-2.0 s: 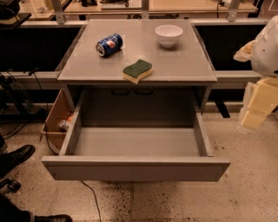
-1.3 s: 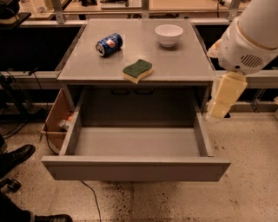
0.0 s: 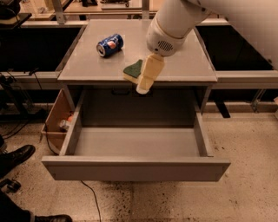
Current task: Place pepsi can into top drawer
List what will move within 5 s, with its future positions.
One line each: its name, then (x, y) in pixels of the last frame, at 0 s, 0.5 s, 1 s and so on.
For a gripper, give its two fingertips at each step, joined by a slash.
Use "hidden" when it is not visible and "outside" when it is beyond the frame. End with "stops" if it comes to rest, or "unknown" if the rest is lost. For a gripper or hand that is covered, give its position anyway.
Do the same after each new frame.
robot gripper with yellow fingers: (141, 92)/(150, 41) (125, 84)/(137, 38) (109, 76)/(124, 35) (97, 69)/(114, 32) (94, 65)/(111, 30) (90, 65)/(108, 30) (83, 62)/(101, 30) (81, 59)/(99, 31) (84, 56)/(100, 33) (87, 54)/(101, 36) (91, 51)/(103, 36)

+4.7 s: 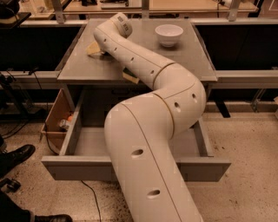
blue pepsi can: (109, 45) hidden hidden hidden hidden hidden (122, 51) (134, 64) (148, 74) (157, 83) (155, 88)
robot gripper with yellow fingers: (88, 53)/(102, 37) (92, 50)/(103, 35) (96, 46)/(105, 34) (102, 46)/(109, 34) (113, 51)/(120, 39) (111, 57)/(120, 44) (110, 62)/(120, 49) (123, 76)/(133, 61) (139, 86)/(147, 70) (149, 94)/(156, 78) (148, 100)/(155, 84)

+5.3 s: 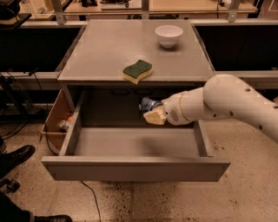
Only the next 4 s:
blue pepsi can: (153, 108) (149, 120) (142, 130) (137, 132) (135, 134) (134, 135) stops
robot gripper with yellow fingers: (146, 118)/(153, 103) (142, 130)/(150, 115) (137, 139)/(145, 125) (133, 141)/(142, 127) (130, 144)/(143, 126) (129, 146)/(146, 123) (128, 149)/(149, 121) (139, 141)/(162, 108) (161, 128)/(185, 91)

